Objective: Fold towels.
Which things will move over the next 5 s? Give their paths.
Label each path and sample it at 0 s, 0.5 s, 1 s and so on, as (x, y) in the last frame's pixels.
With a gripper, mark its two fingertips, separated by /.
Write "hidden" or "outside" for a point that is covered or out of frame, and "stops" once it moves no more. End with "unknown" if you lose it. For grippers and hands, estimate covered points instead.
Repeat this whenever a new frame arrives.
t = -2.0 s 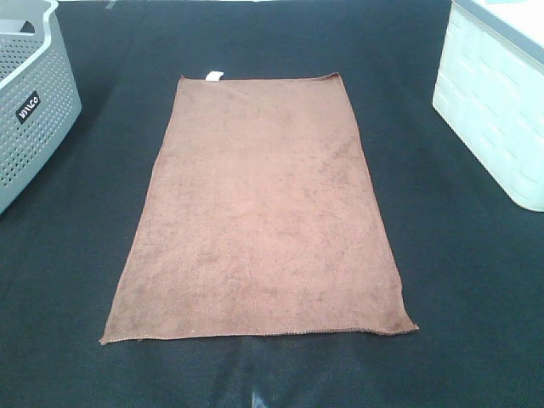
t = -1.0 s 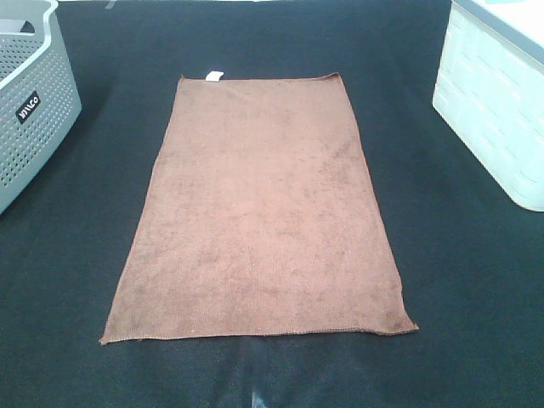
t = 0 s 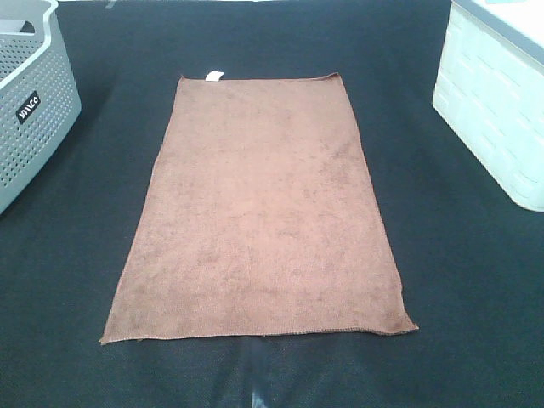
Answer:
left gripper: outside outside outside outside outside outside (81, 273)/(39, 302) (116, 288)/(78, 318) (130, 291)/(105, 312) (143, 294)/(132, 306) (144, 301)/(142, 308)
right gripper: outside outside outside outside outside outside (444, 277)/(518, 298) (391, 278)/(450, 302) (381, 282)/(428, 301) (370, 287)/(407, 300) (375, 294)/(378, 302)

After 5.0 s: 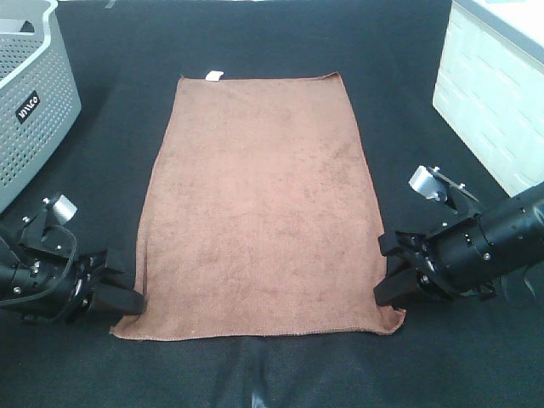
brown towel: (259, 218) (259, 217) (261, 224) (258, 252) (256, 267) (254, 208) (252, 183) (253, 163) (256, 151) (257, 154) (257, 157)
left gripper: (144, 301)/(142, 308) (143, 287)/(141, 294) (128, 298)/(124, 306) (105, 341)/(100, 351) (88, 358)/(83, 369) (109, 224)/(106, 231) (134, 137)/(131, 143) (161, 96)/(158, 101) (173, 85)/(170, 90) (181, 91)/(175, 97) (184, 99)/(165, 110)
right gripper: (375, 294)/(378, 302) (375, 280)/(377, 288) (395, 292)/(400, 299) (408, 336)/(412, 347) (414, 353)/(419, 366) (381, 210)/(384, 217) (352, 133)/(355, 139) (342, 91)/(345, 96) (342, 89)/(345, 94) (340, 97)/(349, 104) (334, 107)/(363, 120)

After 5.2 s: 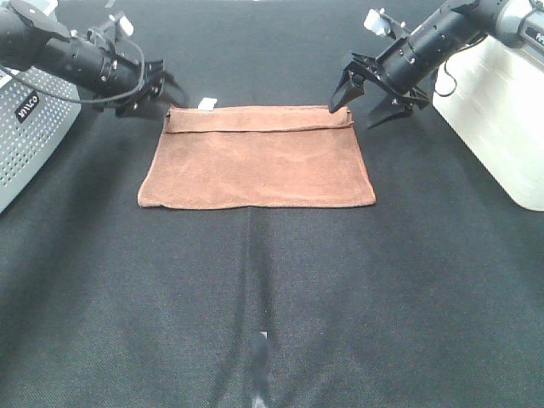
brown towel: (258, 158) (258, 158) (258, 158) (257, 158) (256, 159) (254, 160) (251, 169) (245, 197) (244, 181) (244, 155) (244, 161)
left gripper: (185, 103)/(162, 116) (178, 124)/(150, 138) (167, 144)/(137, 159) (157, 163)/(125, 179) (158, 171)/(136, 183) (159, 180)/(148, 187) (155, 196)/(151, 200) (136, 228)/(132, 233) (140, 187)/(136, 192) (151, 127)/(147, 132) (165, 136)/(139, 149)
right gripper: (332, 110)/(368, 127) (337, 130)/(376, 146) (344, 152)/(385, 167) (351, 172)/(393, 187) (349, 177)/(377, 188) (348, 182)/(362, 190) (350, 196)/(355, 200) (363, 229)/(367, 234) (356, 194)/(360, 198) (344, 141)/(348, 145) (335, 146)/(358, 153)

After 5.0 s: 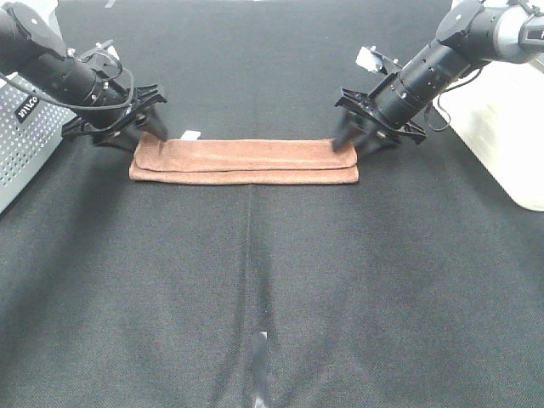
brown towel: (244, 161) (244, 161) (244, 161) (245, 161) (246, 161) (203, 157) (218, 156) (238, 156) (248, 158) stops
left gripper: (165, 136)/(139, 149) (169, 140)/(126, 155) (172, 148)/(128, 164) (171, 154)/(141, 166) (163, 157)/(159, 161) (117, 132)/(113, 137) (174, 124)/(169, 129) (238, 118)/(232, 123) (277, 86)/(258, 99) (267, 49)/(231, 70) (208, 45)/(174, 62)
right gripper: (335, 146)/(358, 153) (322, 144)/(365, 162) (321, 143)/(366, 161) (321, 143)/(366, 161) (321, 143)/(366, 161) (323, 133)/(367, 152) (323, 133)/(367, 152) (323, 134)/(367, 153) (318, 129)/(361, 151) (291, 109)/(330, 140) (231, 80)/(267, 123)

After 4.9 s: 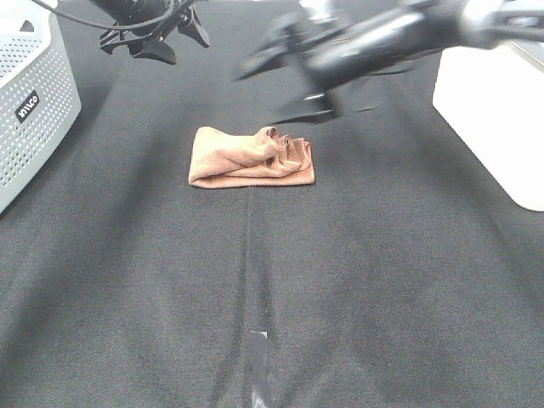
left gripper: (208, 45)/(174, 62) (208, 48)/(175, 65) (204, 55)/(171, 71) (198, 73)/(163, 87) outside (14, 19)/(0, 25) outside outside outside outside outside
right gripper: (235, 76)/(272, 120) (219, 103)/(253, 141) (262, 107)/(297, 143) (296, 83)/(336, 110) (330, 51)/(382, 72) (394, 28)/(457, 44) (450, 0)/(494, 61) outside outside outside outside

